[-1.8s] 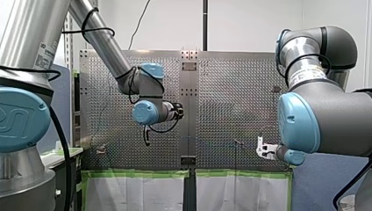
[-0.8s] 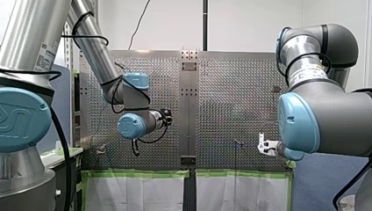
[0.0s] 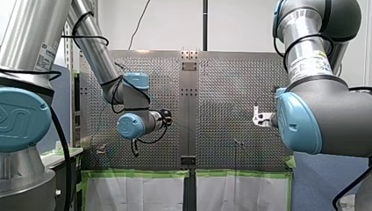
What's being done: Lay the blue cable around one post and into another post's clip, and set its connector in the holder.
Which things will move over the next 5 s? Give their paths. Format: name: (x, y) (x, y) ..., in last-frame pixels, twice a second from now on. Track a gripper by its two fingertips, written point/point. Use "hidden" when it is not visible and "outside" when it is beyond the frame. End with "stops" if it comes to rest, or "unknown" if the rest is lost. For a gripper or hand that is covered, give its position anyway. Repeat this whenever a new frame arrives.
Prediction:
blue cable: (163, 114) (162, 111) (162, 108) (162, 106) (161, 103) (161, 100) stops
right gripper: (269, 118)/(269, 124) (266, 101)/(266, 108) (266, 97)/(266, 103) (267, 93)/(267, 99) (268, 90)/(268, 96) (270, 88)/(270, 94) (274, 88)/(274, 94) (278, 87)/(278, 93) (281, 86)/(281, 93) stops

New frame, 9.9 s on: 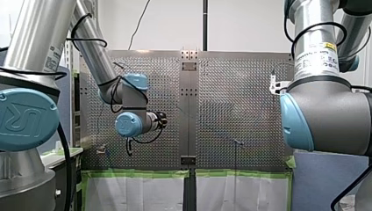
left gripper: (166, 117)/(166, 124) (166, 117)/(166, 124) (166, 117)/(166, 124) (166, 117)/(166, 124) (164, 117)/(164, 124) (160, 116)/(160, 123) (157, 116)/(157, 123) (156, 115)/(156, 122) (152, 116)/(152, 123) (147, 116)/(147, 123) (144, 117)/(144, 124)
right gripper: (285, 87)/(285, 94) (286, 87)/(286, 94) (287, 88)/(287, 94) (284, 87)/(284, 93) (274, 91)/(274, 97) (259, 98)/(259, 105) (244, 103)/(244, 109) (229, 108)/(229, 115) (217, 110)/(217, 117) (210, 112)/(211, 119) (204, 114)/(205, 120)

